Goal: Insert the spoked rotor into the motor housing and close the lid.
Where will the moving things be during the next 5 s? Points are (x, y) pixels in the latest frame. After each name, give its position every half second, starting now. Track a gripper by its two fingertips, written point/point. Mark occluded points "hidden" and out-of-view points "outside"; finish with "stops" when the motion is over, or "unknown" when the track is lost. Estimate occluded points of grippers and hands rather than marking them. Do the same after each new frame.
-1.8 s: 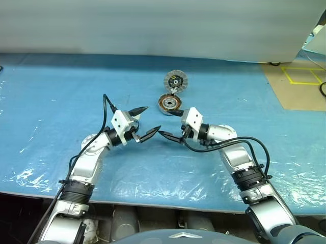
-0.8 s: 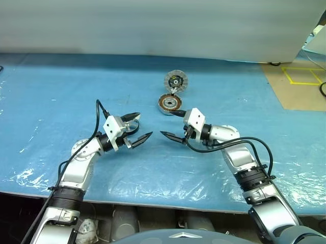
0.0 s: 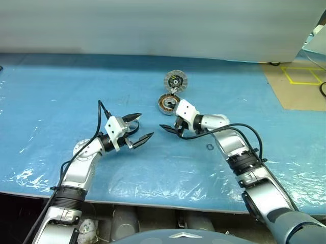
motor housing with copper coils: (170, 104) (170, 104) (171, 112) (172, 130) (175, 133) stops
round gray motor lid: (176, 81) (178, 82) (178, 89) (176, 107) (180, 109) (183, 107) stops
small metal ring: (210, 147) (210, 147) (211, 148) hidden hidden (212, 148) (213, 148) (214, 148) (197, 137) (181, 126) (176, 129)
left gripper: (142, 113)/(154, 132) (144, 115)/(156, 134) (144, 116)/(156, 135) (143, 116)/(155, 135) (145, 118)/(157, 136) (151, 120)/(162, 139) (154, 122)/(164, 141) stops
right gripper: (168, 106)/(159, 125) (168, 107)/(162, 116) (169, 116)/(165, 120) (174, 138)/(170, 142) (181, 133)/(177, 141) (199, 132)/(195, 142) (210, 139)/(205, 147) (213, 145)/(210, 150) (197, 133)/(195, 139) (181, 121)/(179, 127) (176, 126)/(174, 130)

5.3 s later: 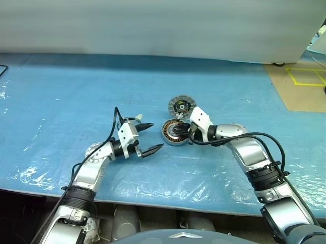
motor housing with copper coils: (176, 132) (176, 132) (176, 132) (176, 132) (178, 131) (183, 129) stops
small metal ring: (175, 130) hidden hidden hidden hidden (182, 128) stops
left gripper: (154, 124)/(164, 144) (154, 126)/(164, 145) (155, 127)/(165, 146) (155, 128)/(165, 147) (156, 128)/(166, 148) (158, 129)/(167, 149) (158, 131)/(168, 151) (159, 131)/(168, 151) (159, 132)/(169, 151) stops
right gripper: (174, 127)/(173, 131) (173, 127)/(172, 131) (170, 127)/(169, 130) (170, 129)/(169, 131) (172, 126)/(172, 128) (177, 122)/(176, 124) (178, 120)/(177, 122) (180, 124)/(179, 126) stops

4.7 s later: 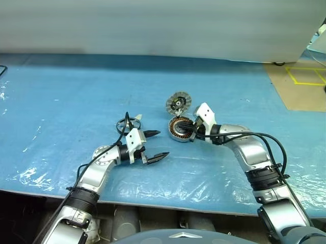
left gripper: (161, 132)/(170, 152) (161, 133)/(170, 153) (161, 133)/(170, 153) (159, 129)/(168, 149) (154, 121)/(164, 140) (138, 113)/(150, 131) (133, 109)/(144, 126) (129, 108)/(139, 125) (127, 108)/(135, 125) (126, 103)/(135, 120) (128, 104)/(135, 120)
right gripper: (178, 124)/(178, 126) (179, 125)/(178, 128) (180, 127)/(179, 129) (180, 126)/(180, 128) (180, 126)/(179, 128) (170, 128)/(169, 130) (173, 124)/(172, 126) (177, 122)/(176, 124) (176, 125)/(176, 127) (178, 118)/(177, 120) (175, 121)/(175, 123)

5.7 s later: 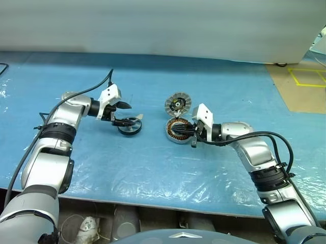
spoked rotor: (130, 126) (131, 126) (132, 125) (133, 127) (132, 127) (147, 121) (159, 120) (159, 120) (160, 120) (159, 118) (159, 117)
left gripper: (132, 108)/(135, 124) (130, 110)/(130, 125) (132, 115)/(131, 127) (135, 116)/(133, 128) (133, 119)/(131, 130) (150, 116)/(150, 126) (165, 117)/(164, 126) (161, 114)/(160, 123) (159, 112)/(158, 121) stops
right gripper: (171, 128)/(171, 130) (169, 129)/(169, 131) (169, 129)/(169, 131) (169, 129)/(169, 131) (168, 128)/(168, 130) (182, 121)/(181, 123) (192, 120)/(191, 122) (190, 120)/(190, 122) (190, 121)/(189, 124) stops

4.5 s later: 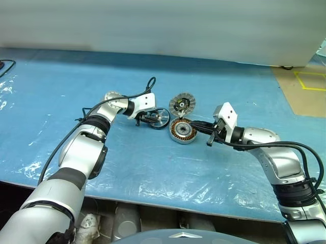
spoked rotor: (159, 118) (159, 117) (158, 117) (157, 118) (150, 123) (169, 117) (176, 118) (178, 121) (181, 124) (182, 125) (182, 127)
left gripper: (158, 113)/(158, 121) (158, 113)/(158, 120) (156, 114)/(158, 125) (157, 117)/(157, 123) (149, 118)/(149, 126) (166, 112)/(167, 120) (172, 113)/(173, 122) (175, 116)/(177, 124) (179, 119)/(180, 127) (180, 119)/(182, 127) (180, 116)/(182, 124)
right gripper: (189, 122)/(188, 124) (189, 123)/(189, 125) (189, 123)/(188, 125) (189, 122)/(188, 124) (192, 123)/(192, 125) (194, 127)/(194, 129) (197, 134)/(196, 136) stops

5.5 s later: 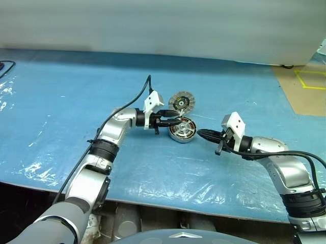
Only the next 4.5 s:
round gray motor lid: (182, 103) (182, 104) (182, 104) (181, 105) (182, 105) (183, 105) (187, 111) (188, 123) (187, 128) (187, 128)
left gripper: (180, 113)/(182, 121) (184, 123)/(184, 125) (183, 119)/(184, 121) (182, 113)/(182, 115) (177, 100)/(178, 101) (178, 93)/(178, 95) (189, 101)/(189, 103) (192, 116)/(192, 118) (177, 119)/(177, 121) (164, 114)/(165, 116)
right gripper: (197, 131)/(197, 133) (198, 130)/(198, 132) (198, 129)/(197, 131) (196, 130)/(196, 132) (195, 139)/(195, 141) (195, 147)/(194, 149) (196, 146)/(196, 148) (196, 136)/(195, 138) (193, 122)/(188, 128) (191, 116)/(178, 129)

